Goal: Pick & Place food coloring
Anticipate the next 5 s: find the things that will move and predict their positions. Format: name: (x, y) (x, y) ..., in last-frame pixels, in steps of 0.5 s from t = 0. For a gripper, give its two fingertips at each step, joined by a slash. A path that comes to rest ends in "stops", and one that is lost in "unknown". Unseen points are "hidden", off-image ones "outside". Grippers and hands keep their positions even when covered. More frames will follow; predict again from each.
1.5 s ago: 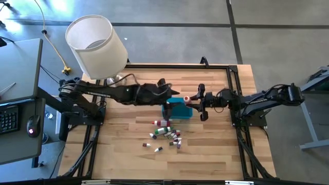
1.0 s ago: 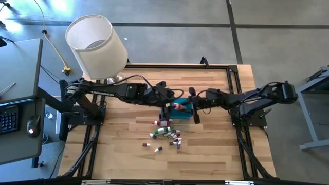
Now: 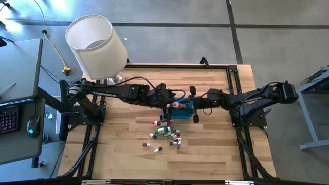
teal plastic bin: (177, 108) (177, 108) (177, 108) (177, 108) (177, 108) (177, 108) (175, 106) (174, 106) (173, 105) stops
red food coloring bottle: (178, 105) (179, 105) (179, 105) (173, 105) (168, 105) (163, 104) (162, 105) hidden hidden hidden (159, 104)
robot's left gripper: (175, 99)/(176, 107) (177, 102)/(178, 107) (177, 102)/(178, 106) (171, 96)/(172, 100) (169, 95)/(171, 98) (163, 96)/(165, 99) (164, 98)/(165, 102) (162, 97)/(163, 101) (160, 98)/(162, 102) (157, 98)/(159, 103) (158, 91)/(160, 97)
robot's right gripper: (178, 109)/(177, 104) (178, 109)/(178, 104) (178, 109)/(177, 103) (183, 103)/(184, 95) (193, 103)/(193, 95) (193, 105)/(193, 97) (193, 107)/(193, 100) (193, 108)/(193, 100) (193, 108)/(193, 100) (190, 106)/(190, 99) (180, 99)/(181, 96)

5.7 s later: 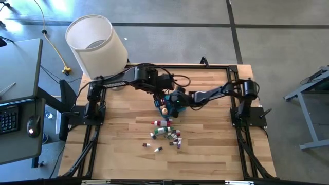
robot's left gripper: (160, 86)/(162, 92) (160, 89)/(162, 95) (160, 89)/(163, 95) (161, 92)/(163, 98) (155, 123)/(155, 131) (141, 128)/(142, 132) (149, 120)/(150, 123) (152, 115)/(154, 119) (154, 119)/(155, 124) (155, 120)/(156, 125) (156, 121)/(157, 126)
robot's right gripper: (168, 102)/(168, 102) (163, 106)/(163, 106) (163, 106)/(163, 106) (163, 104)/(163, 104) (184, 93)/(184, 93) (192, 98)/(192, 98) (191, 102)/(191, 102) (191, 104)/(191, 100) stops

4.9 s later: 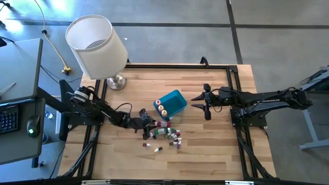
robot's right gripper: (191, 105)/(191, 100) (191, 105)/(191, 100) (192, 111)/(192, 107) (182, 120)/(182, 117) (177, 121)/(177, 119) (177, 124)/(177, 121) (177, 123)/(176, 121) (177, 121)/(177, 119) (176, 121)/(175, 119) (175, 123)/(174, 121) (175, 124)/(175, 121)

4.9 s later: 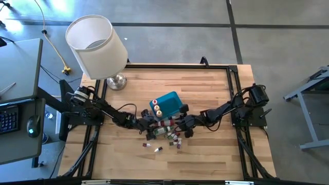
magenta food coloring bottle: (166, 123) (166, 124) (164, 124) (164, 124) (165, 123) (163, 122) (149, 129) (137, 138) (135, 138) hidden hidden
small brown bottle with white cap: (147, 145) (147, 145) (147, 145) (147, 145) (147, 145) (147, 145) (141, 146) (132, 148) (131, 149) hidden hidden
robot's left gripper: (158, 123)/(159, 127) (159, 123)/(160, 127) (160, 121)/(161, 127) (160, 123)/(160, 127) (161, 125)/(162, 128) (164, 118)/(164, 122) (166, 113)/(166, 115) (152, 120)/(153, 124) (139, 129)/(137, 136) (137, 137)/(135, 143) (136, 137)/(133, 141)
robot's right gripper: (175, 122)/(175, 120) (174, 124)/(174, 122) (173, 125)/(173, 122) (174, 124)/(173, 122) (179, 121)/(178, 119) (185, 121)/(184, 118) (180, 119)/(179, 112) (181, 131)/(179, 124) stops

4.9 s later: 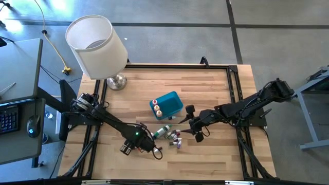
magenta food coloring bottle: hidden hidden (152, 137) (162, 132) (171, 129) (176, 124) (176, 123) (176, 123) (177, 122) (176, 114) (168, 108)
robot's left gripper: (136, 137)/(132, 141) (139, 137)/(135, 142) (149, 134)/(148, 138) (159, 128)/(159, 133) (172, 124)/(173, 128) (176, 119)/(177, 123) (176, 119)/(177, 124) (176, 119)/(177, 124) (175, 117)/(177, 125) (172, 108)/(175, 117) (165, 100)/(168, 109)
robot's right gripper: (181, 131)/(179, 124) (181, 130)/(179, 124) (181, 129)/(179, 122) (180, 127)/(179, 120) (178, 130)/(176, 123) (178, 129)/(176, 122) (179, 128)/(177, 121) (178, 127)/(177, 121) (180, 126)/(179, 121) (179, 114)/(179, 109) (170, 113)/(169, 108)

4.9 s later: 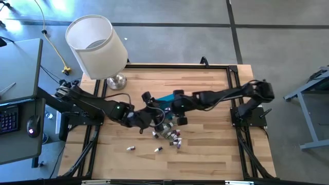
magenta food coloring bottle: (169, 109) (166, 104) (163, 101) (161, 100) stops
robot's left gripper: (166, 101)/(170, 110) (162, 97)/(165, 107) (148, 84)/(153, 94) (142, 80)/(147, 90) (140, 80)/(145, 90) (139, 81)/(143, 90) stops
robot's right gripper: (171, 112)/(171, 108) (163, 106)/(163, 101) (165, 101)/(164, 97) (162, 100)/(161, 96) (160, 101)/(159, 95) (171, 106)/(169, 99) (172, 129)/(169, 124) stops

